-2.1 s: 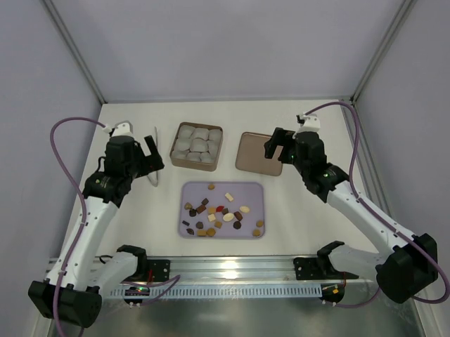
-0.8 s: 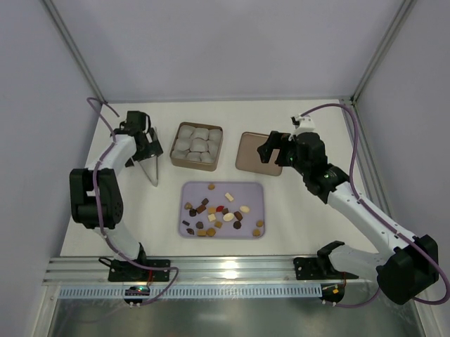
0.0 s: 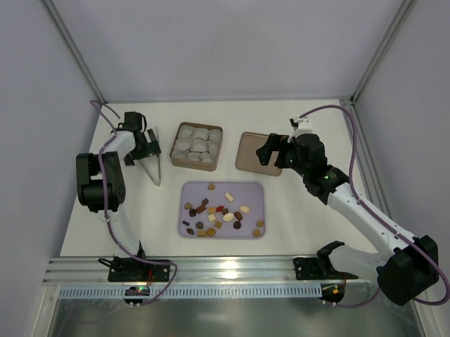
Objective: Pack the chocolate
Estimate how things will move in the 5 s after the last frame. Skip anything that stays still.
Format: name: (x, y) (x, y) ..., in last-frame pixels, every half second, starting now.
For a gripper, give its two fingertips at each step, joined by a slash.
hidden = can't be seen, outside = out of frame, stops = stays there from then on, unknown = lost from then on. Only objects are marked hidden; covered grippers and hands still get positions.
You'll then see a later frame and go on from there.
metal tongs: (148, 157) (148, 157) (149, 157) (149, 157) (149, 156) (147, 148) (144, 145) (148, 157) (158, 173) (173, 190) (192, 201)
robot's left gripper: (136, 164)/(156, 156) (137, 162)/(158, 153) (140, 165)/(160, 157) (143, 166)/(163, 158) (143, 167)/(160, 160) (146, 168)/(159, 163) (140, 160)/(153, 155) (140, 163)/(154, 159) (151, 177)/(164, 175) (168, 191)/(180, 191) (186, 202)/(197, 204)

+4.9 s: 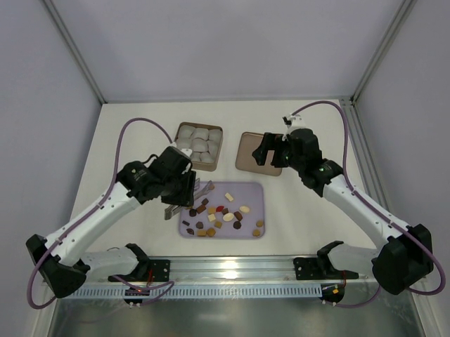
metal tongs: (188, 200) (207, 202) (214, 203) (215, 203) (216, 204) (215, 203) (214, 203) (214, 204) (214, 203) (213, 196) (203, 165)
white rectangular chocolate: (229, 197) (229, 197) (229, 197) (229, 197) (229, 197) (229, 195) (228, 194) (228, 194) (227, 193) (227, 185) hidden
robot's left gripper: (182, 201)/(193, 203) (201, 205)/(212, 207) (208, 205)/(219, 208) (209, 206)/(220, 208) (211, 206)/(221, 208) (210, 206)/(220, 208) (209, 205)/(220, 207) (211, 206)/(220, 208) (212, 206)/(218, 207) (212, 199)/(218, 200) (203, 172)/(209, 172)

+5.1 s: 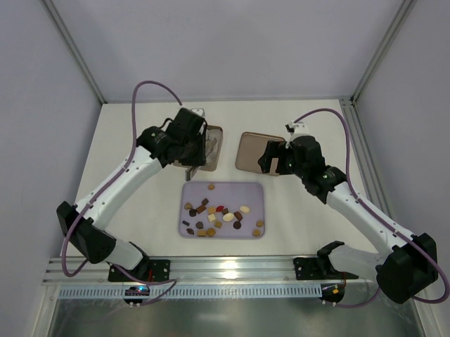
metal tongs: (201, 159) (184, 139) (183, 138) (183, 138) (183, 136) (185, 147) (186, 176) (190, 200) (190, 206) stops
robot's left gripper: (199, 162)/(205, 162) (182, 140)/(187, 140) (179, 139)/(184, 138) (179, 139)/(186, 138) (180, 138)/(187, 137) (183, 149)/(191, 148) (183, 177)/(191, 178) (187, 204)/(195, 206) (186, 206)/(194, 209) (184, 209)/(193, 212) (187, 210)/(194, 213)

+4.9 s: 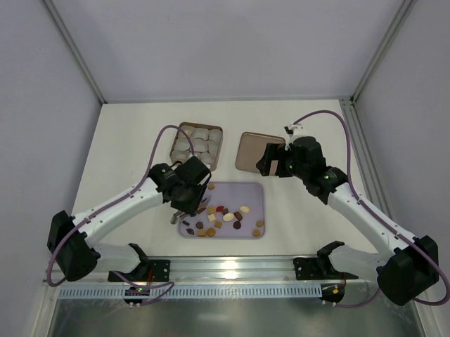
metal tongs: (191, 210) (191, 194) (192, 178) (193, 154) (193, 140) (194, 139) (193, 136) (192, 135) (194, 165) (199, 193) (204, 214)
dark brown square chocolate: (205, 200) hidden hidden hidden hidden hidden hidden (200, 136) stops
robot's left gripper: (186, 210)/(194, 213) (188, 209)/(193, 212) (192, 195)/(197, 197) (191, 157)/(196, 158) (189, 137)/(194, 137) (191, 140)/(197, 140) (191, 140)/(199, 141) (188, 137)/(197, 137) (188, 177)/(198, 180) (189, 204)/(199, 208) (199, 214)/(208, 219)

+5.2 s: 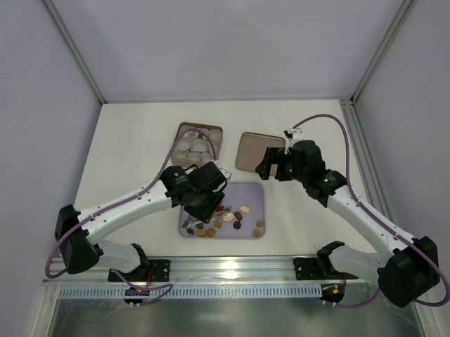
metal tongs: (206, 216) (207, 215) (207, 214) (210, 209) (209, 185) (201, 146) (204, 137) stops
brown square chocolate: (225, 211) (223, 207) (223, 206) (225, 199) (223, 172) (212, 134) hidden hidden hidden hidden (217, 140)
robot's left gripper: (201, 216)/(209, 221) (202, 216)/(209, 220) (204, 216)/(211, 220) (209, 212)/(214, 215) (207, 188)/(212, 191) (200, 142)/(205, 143) (202, 138)/(207, 138) (204, 140)/(208, 140) (203, 140)/(210, 141) (202, 140)/(210, 141) (200, 135)/(208, 136)

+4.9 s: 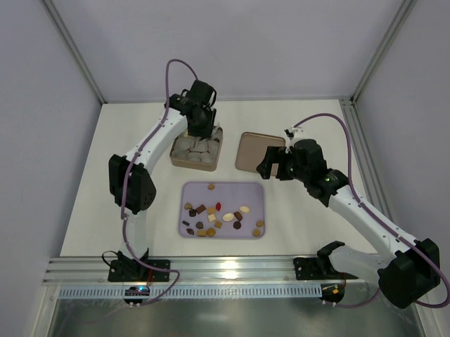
metal tongs: (205, 137) (201, 146) (208, 189) (208, 214) (209, 223) (210, 226) (210, 228) (209, 230) (209, 230) (209, 230) (212, 223)
robot's left gripper: (202, 137)/(209, 138) (195, 146)/(203, 147) (203, 191)/(211, 195) (203, 215)/(212, 221) (204, 225)/(212, 231) (207, 225)/(215, 231) (206, 226)/(214, 232) (205, 227)/(213, 233) (204, 227)/(212, 233) (205, 227)/(211, 231) (207, 222)/(211, 226)

